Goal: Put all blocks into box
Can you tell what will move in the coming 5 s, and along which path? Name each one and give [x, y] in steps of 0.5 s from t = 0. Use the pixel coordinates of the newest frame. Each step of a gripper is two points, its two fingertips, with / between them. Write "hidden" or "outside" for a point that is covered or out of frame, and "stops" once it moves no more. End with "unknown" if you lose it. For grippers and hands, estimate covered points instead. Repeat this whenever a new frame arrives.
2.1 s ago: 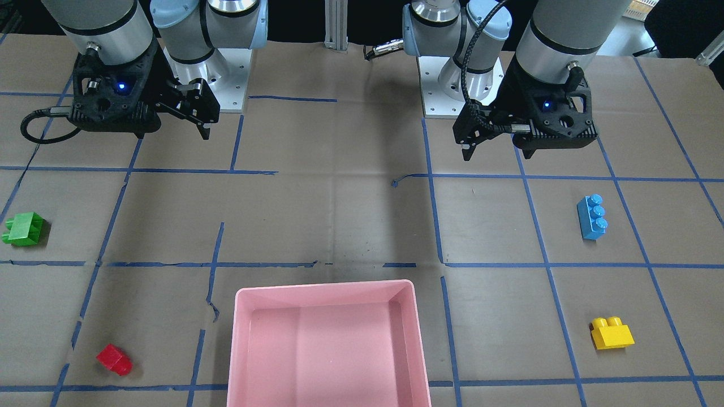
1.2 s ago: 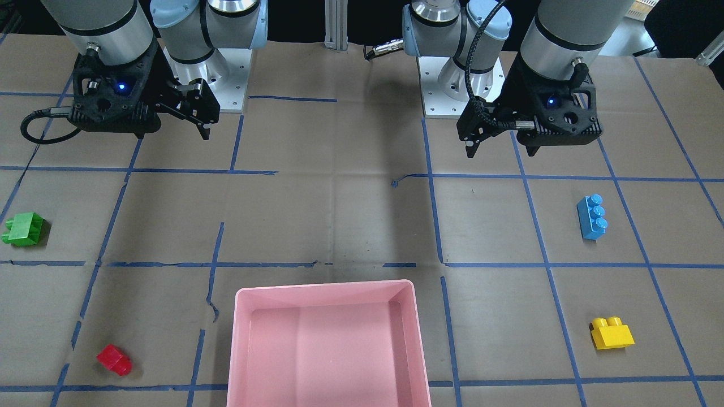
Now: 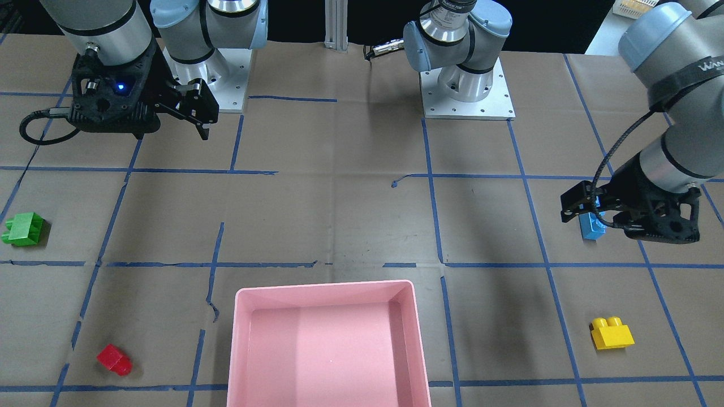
blue block: [592, 217] [592, 217] [592, 217] [592, 217] [586, 225] [555, 266] [520, 305] [451, 324] [384, 343] [384, 346] [384, 350]
green block: [24, 230] [24, 230] [24, 230] [24, 230] [24, 230] [24, 230] [24, 230] [23, 231] [21, 232] [12, 225] [4, 218]
robot's left gripper: [609, 223]/[561, 218] [638, 238]/[594, 227] [611, 226]/[575, 215] [604, 228]/[571, 217] [599, 229]/[585, 224] [599, 268]/[583, 260] [529, 305]/[510, 297] [433, 338]/[413, 334] [397, 342]/[372, 339] [463, 347]/[408, 343] [575, 359]/[521, 353]
robot's right gripper: [206, 138]/[147, 137] [202, 139]/[143, 138] [148, 147]/[87, 149] [27, 156]/outside outside [5, 235]/outside [39, 235]/outside [47, 232]/[6, 239] [44, 228]/[5, 234] [34, 225]/[6, 229] [8, 220]/outside

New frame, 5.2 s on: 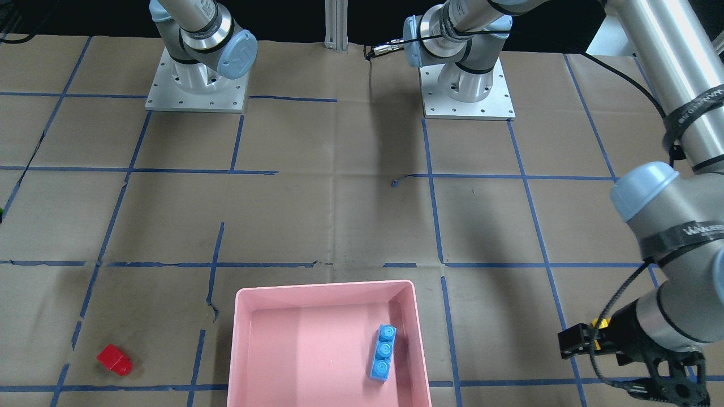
green block: [0, 215] [88, 253] [175, 292] [240, 323] [286, 348] stops
yellow block: [612, 333] [612, 333] [612, 333] [612, 333] [612, 333] [607, 333] [601, 332] [550, 336] [485, 342] [407, 344] [364, 341]
robot's left gripper: [614, 359]/[562, 352] [638, 350]/[593, 325] [639, 343]/[606, 305] [639, 350]/[609, 311] [625, 353]/[599, 317] [621, 352]/[602, 325] [616, 347]/[594, 321] [578, 333]/[551, 309] [513, 342]/[480, 324] [418, 347]/[384, 337] [390, 346]/[356, 336]
robot's right gripper: [2, 222]/outside [52, 239]/[15, 243] [187, 273]/[150, 272] [271, 325]/[236, 323] [310, 338]/[277, 337] [318, 334]/[267, 330] [256, 333]/[201, 332] [184, 338]/[127, 359] [143, 349]/[96, 389] [135, 351]/[95, 392] [138, 348]/[103, 384]

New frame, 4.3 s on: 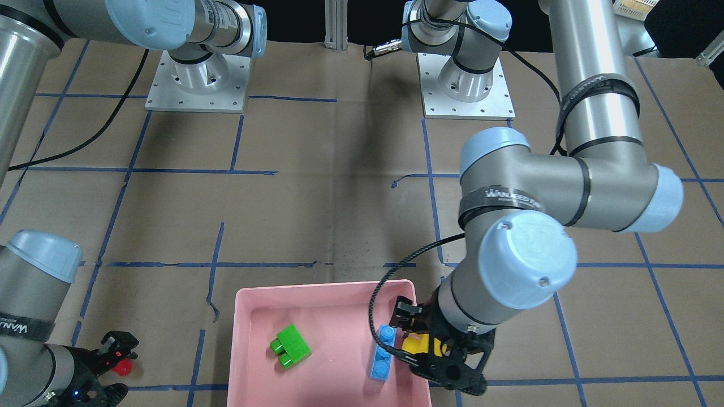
yellow block: [421, 345] [378, 342] [345, 338] [343, 328] [340, 320] stops
red block: [114, 361] [114, 361] [111, 363] [101, 372] [108, 375] [198, 358] [296, 348] [311, 367] [326, 387] stops
robot's left gripper: [444, 346]/[409, 334] [394, 351]/[362, 341] [398, 338]/[350, 323] [445, 293]/[391, 280] [475, 234]/[419, 223] [507, 176]/[451, 167] [520, 157]/[464, 150] [525, 150]/[469, 144] [525, 153]/[469, 147] [525, 157]/[469, 151] [521, 161]/[466, 154]
robot's right gripper: [134, 354]/[92, 396] [138, 347]/[101, 385] [134, 354]/[110, 379] [122, 364]/[107, 379] [117, 369]/[97, 383] [217, 350]/[196, 359] [311, 335]/[292, 339] [326, 339]/[279, 349] [280, 317]/[224, 329] [233, 236]/[174, 245] [211, 159]/[151, 162]

